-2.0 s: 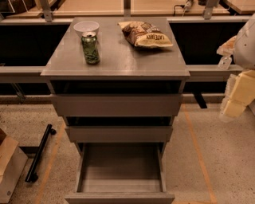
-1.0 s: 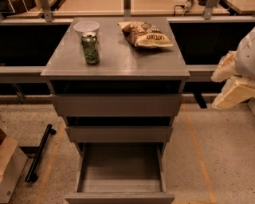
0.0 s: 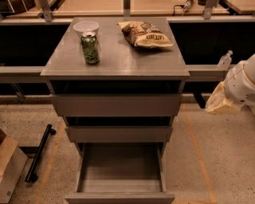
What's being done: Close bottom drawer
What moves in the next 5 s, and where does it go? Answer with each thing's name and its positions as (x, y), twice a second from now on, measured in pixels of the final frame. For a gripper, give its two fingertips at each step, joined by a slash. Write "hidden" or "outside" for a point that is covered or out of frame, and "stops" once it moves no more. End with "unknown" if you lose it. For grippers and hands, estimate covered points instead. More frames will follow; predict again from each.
robot gripper with yellow fingers: (206, 106)/(206, 110) (197, 120)/(196, 124) (189, 133)/(188, 136) (183, 141)/(182, 144) (177, 146)/(176, 149) (171, 152)/(171, 155) (166, 160)/(166, 163) (163, 169)/(163, 172) (160, 177)/(160, 179) (160, 179)/(160, 182) (159, 182)/(159, 185)

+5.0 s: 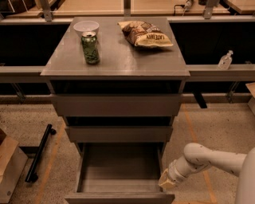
grey bottom drawer: (121, 174) (121, 174) (121, 174) (121, 174) (121, 174) (121, 174) (121, 174) (121, 169) (121, 166) (121, 162) (121, 159)
robot gripper with yellow fingers: (159, 182)/(159, 185) (158, 185)/(158, 188) (158, 189)/(158, 192) (157, 194)/(158, 197) (158, 197)/(158, 200) (158, 201)/(158, 202) (158, 202)/(159, 202) (156, 202)/(156, 202) (155, 200)/(155, 200) (153, 193)/(154, 195) (152, 187)/(153, 190)

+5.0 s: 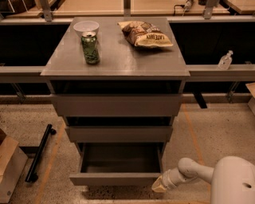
grey bottom drawer: (121, 159) (121, 155) (121, 152) (121, 147) (121, 146) (121, 145) (121, 143) (121, 143) (121, 143) stops
robot gripper with yellow fingers: (152, 187)/(153, 190) (149, 181)/(150, 184) (147, 173)/(148, 176) (148, 170)/(148, 173) (148, 169)/(149, 172) (145, 166)/(145, 169) (143, 165)/(144, 167) (143, 165)/(144, 168) (143, 164)/(143, 167) (142, 163)/(143, 166) (142, 161)/(142, 169)

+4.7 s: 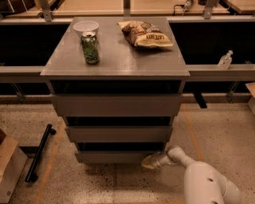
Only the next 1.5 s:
robot gripper with yellow fingers: (141, 163)/(142, 165) (142, 160)/(142, 171) (143, 157)/(142, 176) (143, 155)/(142, 180)

